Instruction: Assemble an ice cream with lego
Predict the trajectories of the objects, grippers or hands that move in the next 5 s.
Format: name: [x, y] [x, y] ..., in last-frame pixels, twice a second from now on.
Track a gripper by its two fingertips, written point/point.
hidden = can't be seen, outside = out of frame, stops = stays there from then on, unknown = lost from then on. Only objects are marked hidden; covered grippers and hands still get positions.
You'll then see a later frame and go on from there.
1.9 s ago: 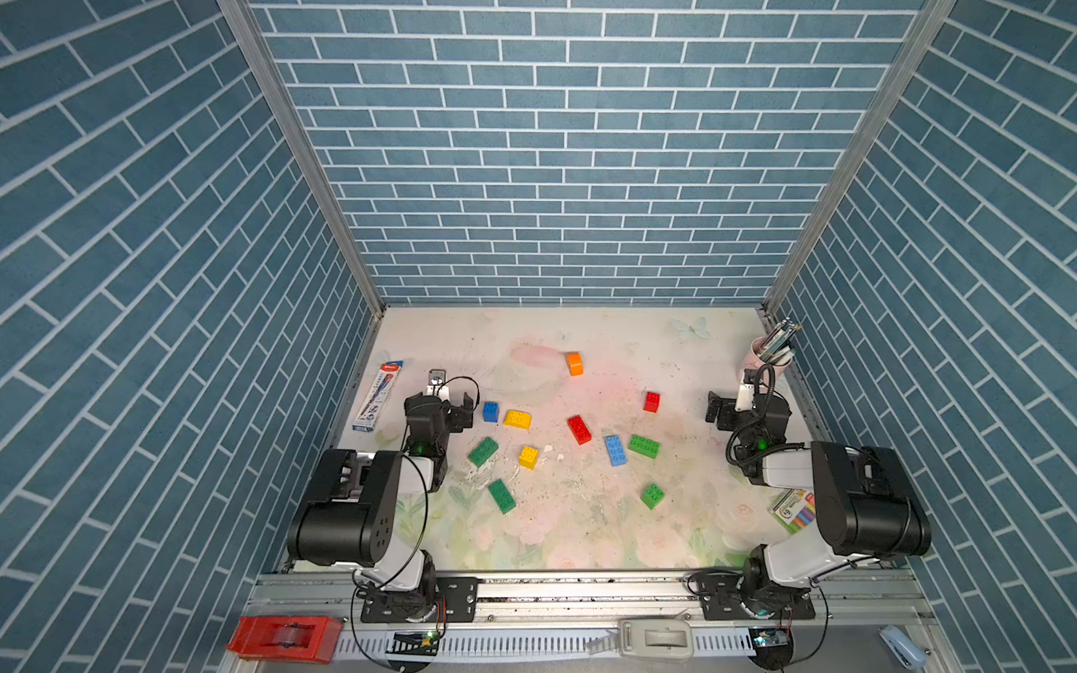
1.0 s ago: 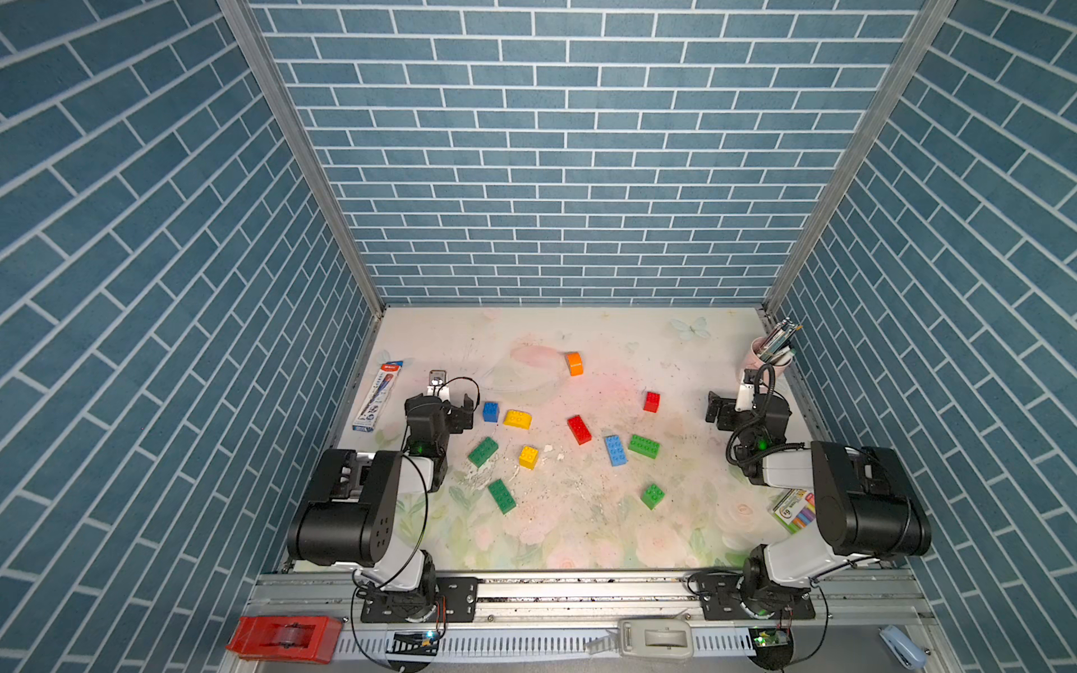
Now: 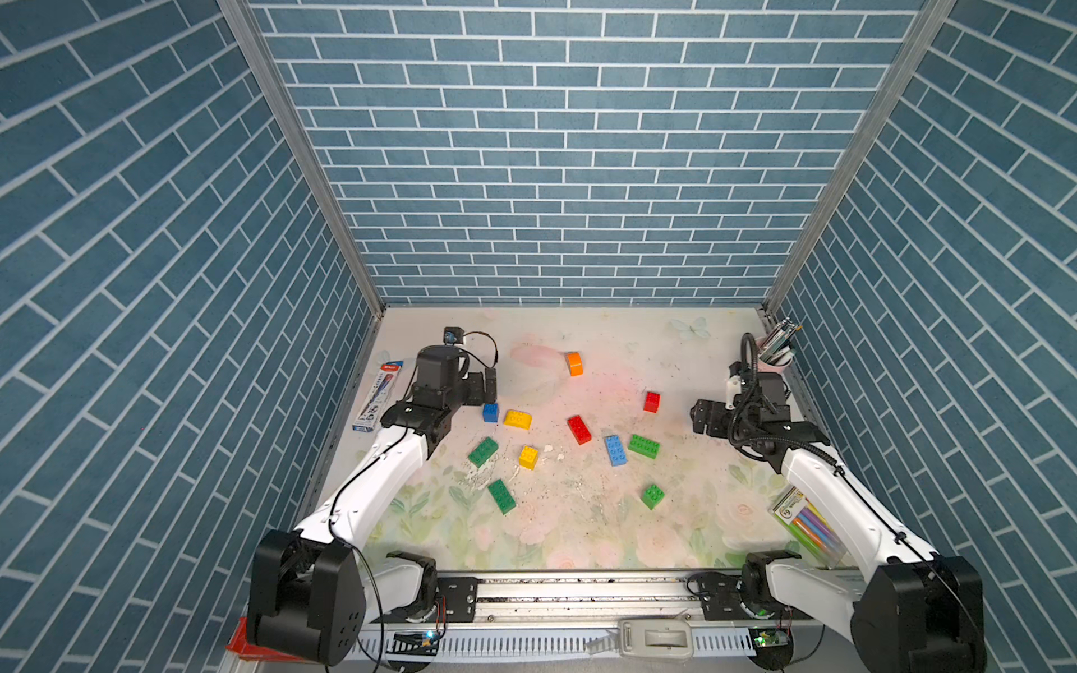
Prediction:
robot's left gripper: [450, 371]/[493, 372] [482, 399]/[522, 403] [481, 402]/[522, 406] [479, 401]/[520, 405] [474, 405]/[516, 408] stops
robot's right gripper: [692, 412]/[730, 418] [652, 468]/[686, 466] [636, 489]/[667, 480] [639, 502]/[662, 492] [630, 487]/[643, 483] [632, 478]/[646, 477] [633, 485]/[653, 484] [629, 453]/[662, 453] [640, 396]/[669, 397] [638, 392]/[660, 395] [641, 397]/[660, 399]

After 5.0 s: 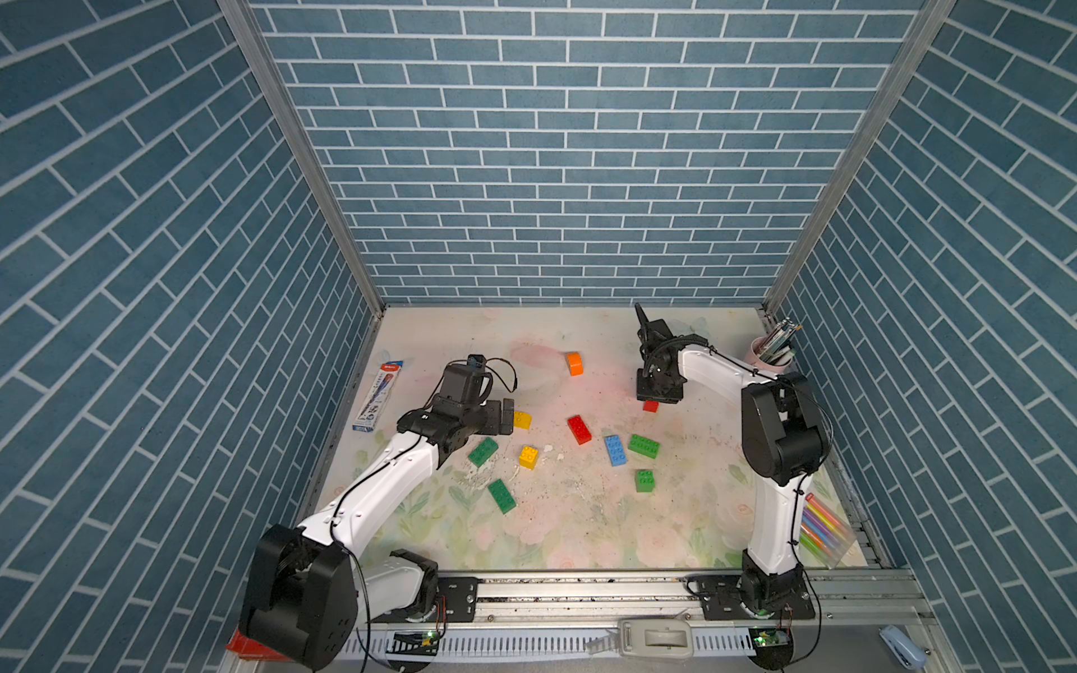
small red square brick: [651, 400] [656, 407] [661, 445] hidden hidden hidden hidden hidden hidden hidden hidden
robot's left gripper: [470, 407]/[512, 410] [471, 408]/[513, 410] [492, 408]/[531, 409] [509, 420]/[543, 418] [510, 424]/[545, 422] [507, 425]/[543, 424] stops
robot's right gripper: [641, 397]/[660, 399] [650, 403]/[663, 404] [657, 438]/[671, 438] [647, 465]/[662, 464] [640, 468]/[654, 466] [639, 469]/[653, 467] [640, 471]/[654, 470] stops

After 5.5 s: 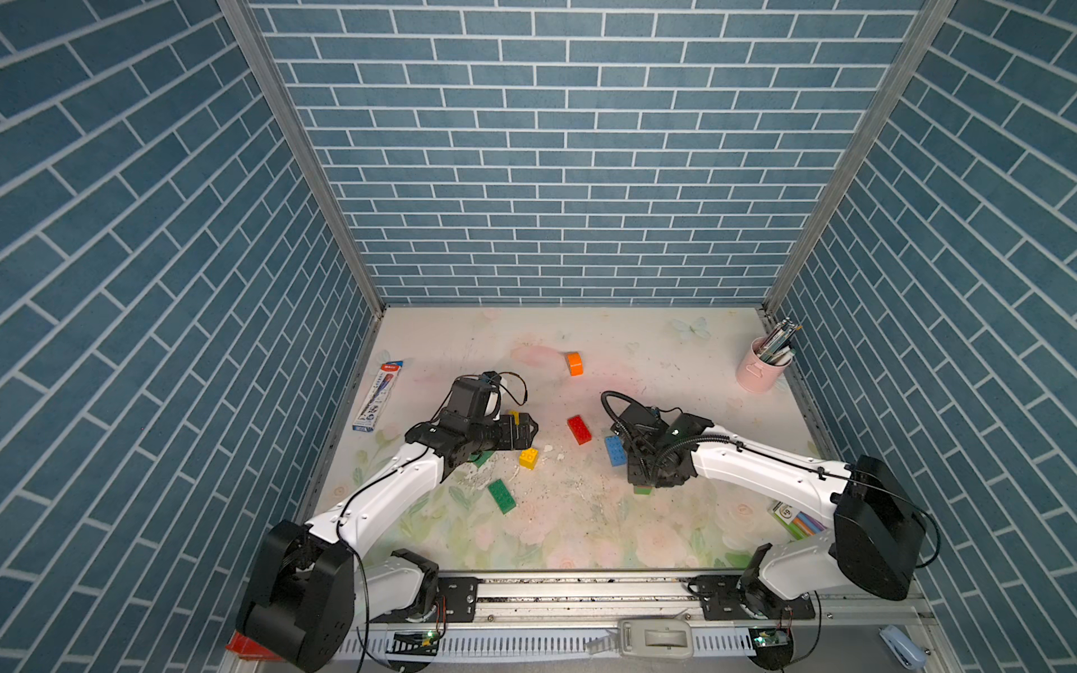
long bright green brick: hidden hidden hidden hidden [643, 446] [643, 446] [650, 441] [668, 452] [664, 464] [656, 471] [655, 473]
robot's right gripper: [639, 477]/[653, 477] [640, 481]/[658, 481] [633, 484]/[667, 484] [640, 453]/[677, 458] [630, 438]/[664, 445] [629, 441]/[660, 449] [633, 441]/[660, 449] [654, 444]/[684, 450] [645, 465]/[675, 466] [639, 472]/[669, 472] [636, 473]/[666, 472]

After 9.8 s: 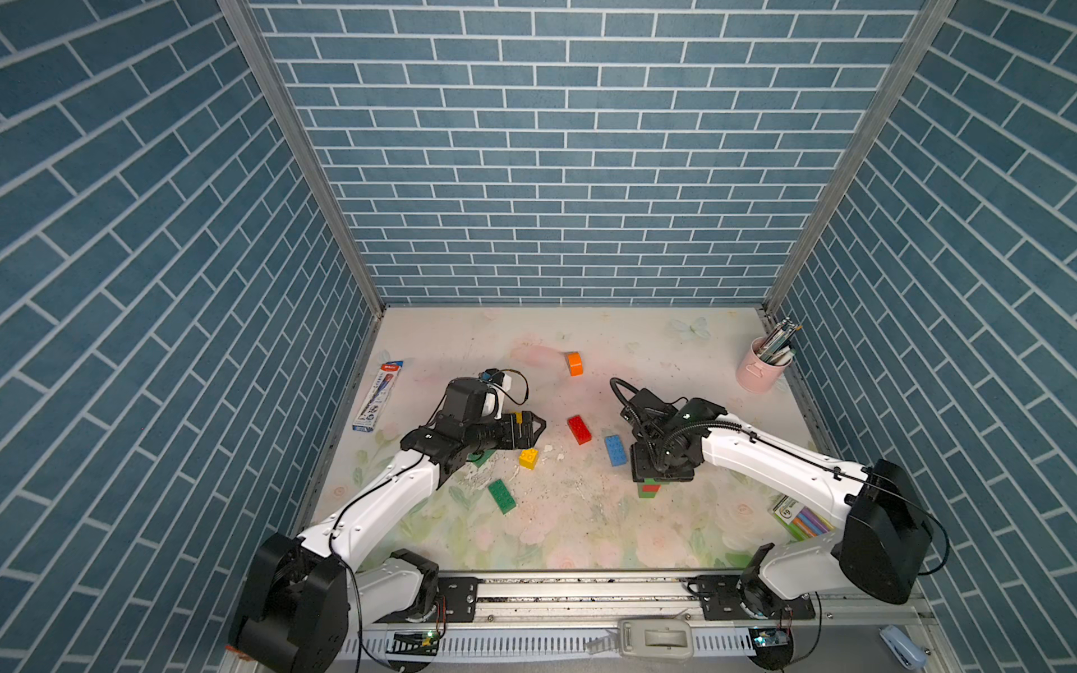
long light blue brick: [614, 449] [614, 449] [614, 449] [614, 449] [614, 449] [619, 446] hidden [640, 422] stops
robot's right gripper: [638, 475]/[669, 475] [639, 474]/[671, 474] [639, 473]/[680, 472] [617, 444]/[656, 432] [606, 457]/[637, 438] [624, 447]/[654, 428] [637, 434]/[668, 418] [626, 426]/[660, 419] [622, 422]/[654, 419] [625, 423]/[658, 423] [626, 420]/[659, 426]

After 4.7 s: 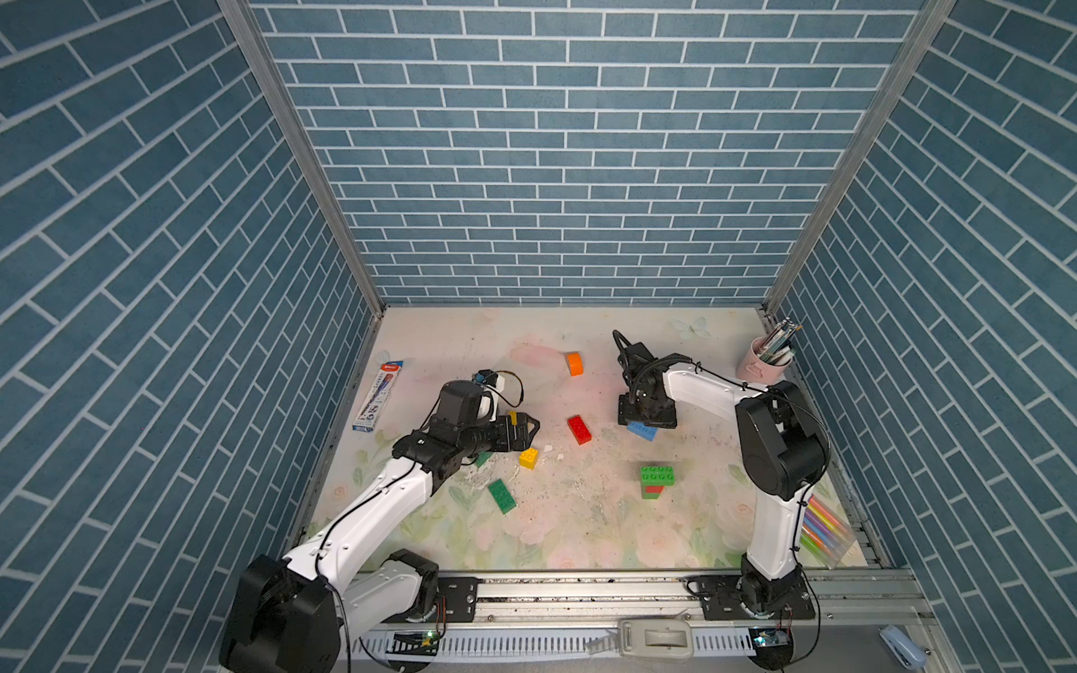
long light blue brick: [641, 429] [641, 429] [643, 429] [651, 416] [661, 442] [665, 461] [662, 466] stops
robot's right gripper: [625, 422]/[659, 424] [628, 424]/[661, 431] [631, 426]/[658, 433] [637, 413]/[665, 418] [645, 432]/[676, 434] [648, 462]/[679, 462] [646, 468]/[678, 468] [643, 472]/[675, 471] stops

